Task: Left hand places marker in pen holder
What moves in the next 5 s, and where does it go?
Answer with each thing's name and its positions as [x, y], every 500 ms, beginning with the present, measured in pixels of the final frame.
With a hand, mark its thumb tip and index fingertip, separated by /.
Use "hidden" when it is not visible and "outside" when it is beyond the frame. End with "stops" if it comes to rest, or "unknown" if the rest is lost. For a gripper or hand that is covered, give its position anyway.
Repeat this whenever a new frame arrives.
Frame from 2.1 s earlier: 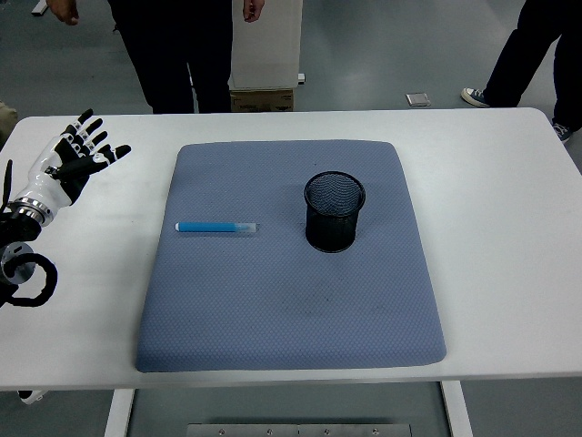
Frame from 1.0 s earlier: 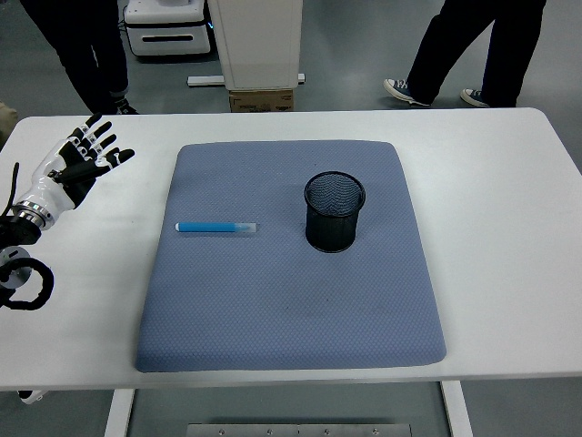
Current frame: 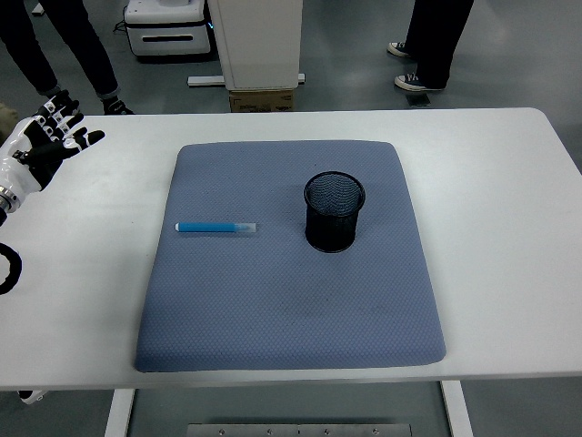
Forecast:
white and black robot hand: [104, 134]/[67, 91] [143, 123]/[113, 63] [192, 173]/[189, 101] [196, 197]/[211, 128] [202, 212]/[227, 146] [203, 234]/[240, 171] [208, 249]/[252, 192] [199, 249]/[250, 198] [192, 253]/[244, 206] [193, 255]/[247, 210] [193, 257]/[248, 213]

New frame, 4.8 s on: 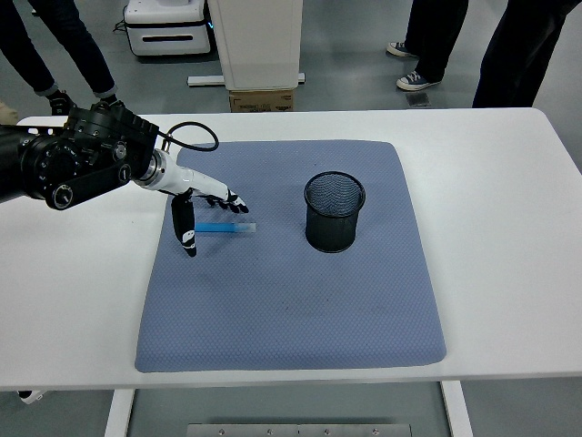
white and black robot hand: [194, 256]/[248, 211] [194, 256]/[246, 218] [203, 250]/[240, 226] [207, 243]/[237, 229] [208, 239]/[236, 228] [210, 234]/[236, 225] [215, 236]/[239, 228] [219, 237]/[237, 234] [218, 240]/[234, 236] stops

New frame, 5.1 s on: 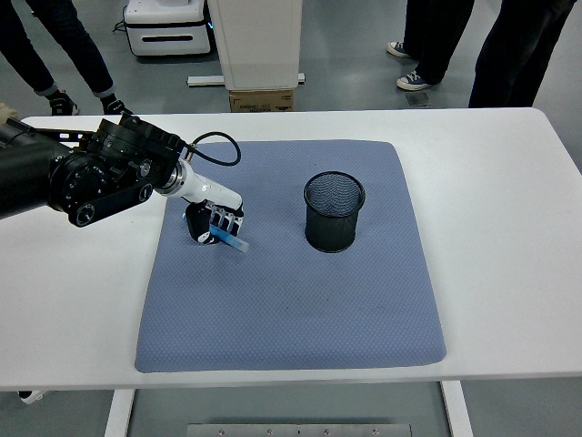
blue marker: [216, 232] [216, 234] [216, 233] [217, 228] [226, 215] [243, 196] [264, 176] [294, 157] [324, 157] [343, 171] [358, 177]
white and black robot hand: [216, 239]/[232, 237] [216, 239]/[233, 237] [215, 239]/[232, 236] [216, 235]/[233, 232] [226, 221]/[242, 218] [244, 202]/[260, 196] [266, 183]/[282, 174] [295, 162]/[311, 150] [325, 161]/[340, 147] [344, 175]/[358, 160] [359, 182]/[372, 165]

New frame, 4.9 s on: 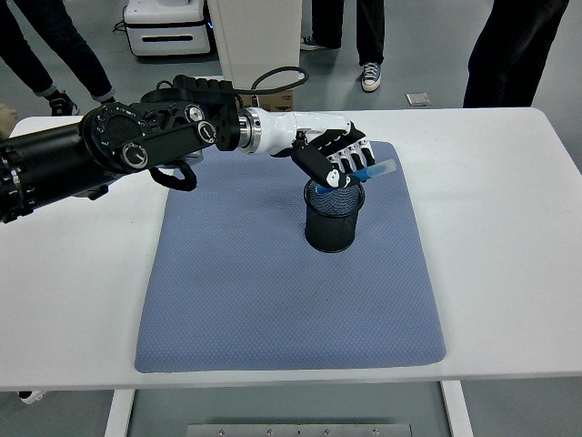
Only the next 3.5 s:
blue marker: [356, 177] [362, 182] [341, 205] [333, 214] stops
white and black robot hand: [357, 181]/[371, 165] [365, 185]/[378, 168] [354, 184]/[378, 122] [320, 149]/[329, 69] [256, 118]/[241, 47] [187, 114]/[159, 57] [150, 123]/[117, 78] [152, 137]/[119, 94]

